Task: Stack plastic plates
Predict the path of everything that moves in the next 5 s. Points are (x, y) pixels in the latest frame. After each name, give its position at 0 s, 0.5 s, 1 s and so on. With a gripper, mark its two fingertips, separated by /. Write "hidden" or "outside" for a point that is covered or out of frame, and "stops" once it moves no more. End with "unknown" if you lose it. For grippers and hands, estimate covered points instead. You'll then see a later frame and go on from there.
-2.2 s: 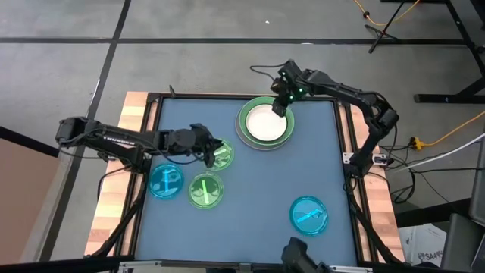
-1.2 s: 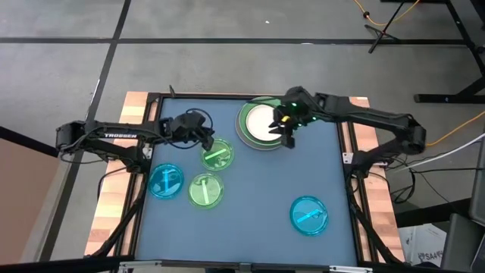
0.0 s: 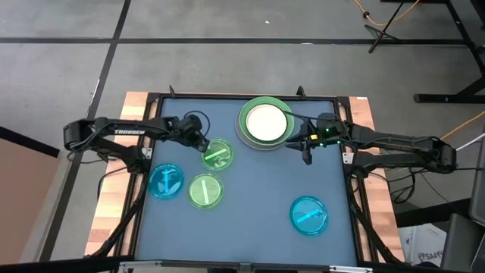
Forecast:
translucent green plate: (217, 155) (217, 155) (217, 155) (217, 154) (217, 153) (218, 152) (225, 154) (233, 156) (244, 148) (254, 132) (263, 116)
robot's left gripper: (200, 141)/(202, 142) (200, 145)/(202, 146) (201, 147)/(203, 148) (201, 150)/(203, 151) (201, 150)/(203, 151) (202, 151)/(203, 151) (207, 150)/(207, 150) (218, 148)/(218, 148) (230, 140)/(230, 140) (239, 124)/(239, 124) (248, 108)/(248, 108)

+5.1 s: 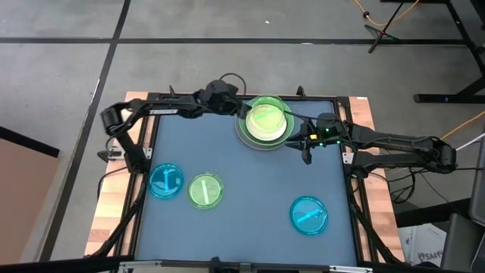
translucent green plate: (265, 113) (270, 116) (268, 120) stops
robot's left gripper: (251, 107)/(251, 107) (256, 112)/(256, 112) (252, 114)/(252, 114) (251, 116)/(251, 116) (250, 115)/(250, 115) (249, 115)/(252, 116) (250, 118)/(254, 119) (254, 115)/(257, 117) (251, 135)/(253, 139) (248, 167)/(248, 172) (248, 175)/(248, 180)
robot's right gripper: (286, 144)/(286, 141) (286, 144)/(286, 141) (286, 145)/(286, 141) (286, 144)/(286, 141) (286, 144)/(286, 141) (286, 144)/(286, 141) (287, 146)/(288, 143) (288, 149)/(288, 145) (287, 162)/(286, 158) (293, 188)/(292, 184) (303, 188)/(303, 184)

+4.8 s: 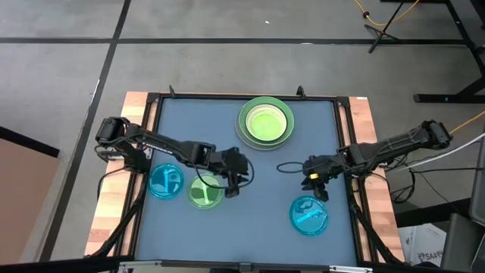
translucent blue plate: (308, 215) (308, 215) (308, 215) (308, 215) (308, 215) (308, 215) (307, 215) (302, 214) (290, 212) (271, 193) (257, 153)
robot's left gripper: (248, 175)/(248, 180) (248, 175)/(249, 180) (248, 175)/(248, 180) (248, 175)/(248, 180) (248, 175)/(248, 180) (248, 175)/(248, 180) (248, 176)/(248, 180) (242, 174)/(241, 179) (222, 164)/(221, 169) (208, 164)/(208, 168) (209, 163)/(209, 167)
robot's right gripper: (302, 189)/(302, 186) (303, 193)/(303, 189) (300, 198)/(300, 194) (301, 199)/(300, 195) (302, 201)/(301, 198) (302, 200)/(301, 197) (301, 198)/(301, 198) (299, 199)/(299, 199) (290, 196)/(290, 196) (275, 176)/(275, 176) (266, 129)/(266, 129)

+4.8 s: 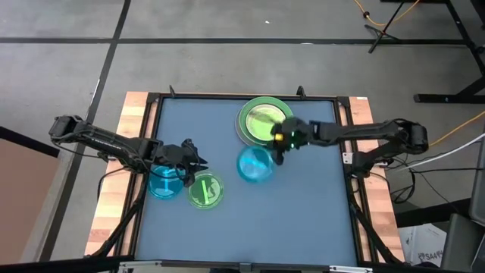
translucent blue plate: (255, 164) (261, 137) (265, 120) (265, 122) stops
robot's left gripper: (208, 163)/(208, 168) (209, 163)/(209, 167) (209, 163)/(209, 167) (209, 163)/(209, 167) (209, 163)/(209, 167) (209, 163)/(209, 167) (209, 163)/(209, 167) (209, 163)/(210, 167) (211, 157)/(212, 161) (213, 148)/(214, 151) (201, 145)/(203, 148)
robot's right gripper: (264, 147)/(264, 147) (274, 114)/(274, 114) (279, 111)/(279, 111) (279, 114)/(279, 114) (278, 115)/(279, 114) (278, 115)/(280, 114) (279, 112)/(281, 111) (280, 107)/(282, 106) (268, 124)/(270, 122) (263, 139)/(264, 136) (262, 140)/(263, 137)

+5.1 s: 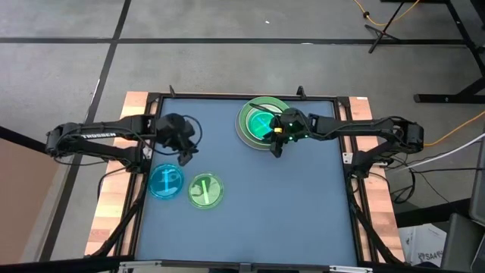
translucent blue plate: (166, 181) (166, 181) (166, 181) (166, 181) (166, 181) (166, 181) (167, 182) (169, 183) (165, 186) (166, 191) (176, 194)
robot's left gripper: (197, 147)/(198, 151) (185, 159)/(186, 163) (184, 164)/(184, 168) (183, 166)/(182, 170) (182, 168)/(180, 172) (180, 169)/(178, 173) (180, 169)/(178, 173) (179, 171)/(179, 171) (176, 171)/(176, 171) (173, 176)/(173, 176) (180, 177)/(180, 177)

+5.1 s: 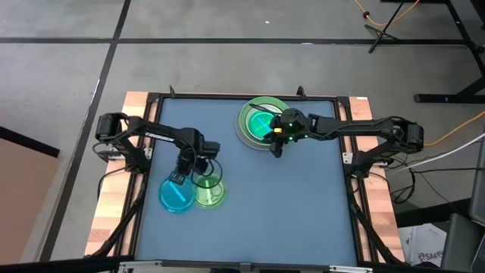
translucent blue plate: (177, 194) (195, 192) (220, 179) (246, 165) (261, 143) (267, 128) (268, 124) stops
robot's left gripper: (182, 177)/(182, 177) (198, 173)/(198, 173) (219, 165)/(219, 165) (238, 152)/(238, 152) (247, 129)/(247, 129) (253, 121)/(253, 121) (251, 116)/(251, 116) (251, 116)/(251, 116) (250, 122)/(250, 122) stops
robot's right gripper: (263, 140)/(264, 138) (263, 140)/(264, 138) (268, 139)/(269, 136) (274, 133)/(276, 130) stops

